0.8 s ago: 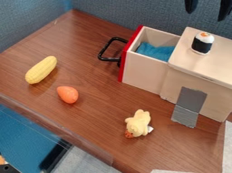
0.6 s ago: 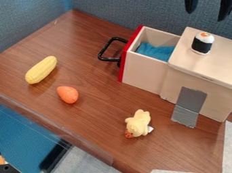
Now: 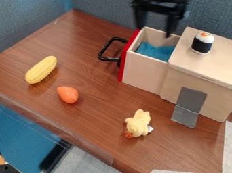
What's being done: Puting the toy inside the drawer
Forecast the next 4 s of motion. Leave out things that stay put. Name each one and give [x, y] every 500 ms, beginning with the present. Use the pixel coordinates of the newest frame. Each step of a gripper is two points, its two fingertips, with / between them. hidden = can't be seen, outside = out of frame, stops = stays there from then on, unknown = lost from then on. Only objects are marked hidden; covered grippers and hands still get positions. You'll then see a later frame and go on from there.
yellow toy corn cob: [41, 70] [41, 70] [41, 70] [41, 70] [41, 70] [50, 50] [58, 29] [68, 34] [70, 37]
black robot gripper: [140, 29]/[168, 37] [88, 28]/[113, 37] [42, 44]/[65, 52] [31, 66]/[52, 73] [30, 75]/[49, 82] [40, 55]/[57, 61] [49, 35]/[66, 40] [59, 40]/[75, 44] [61, 43]/[77, 46]

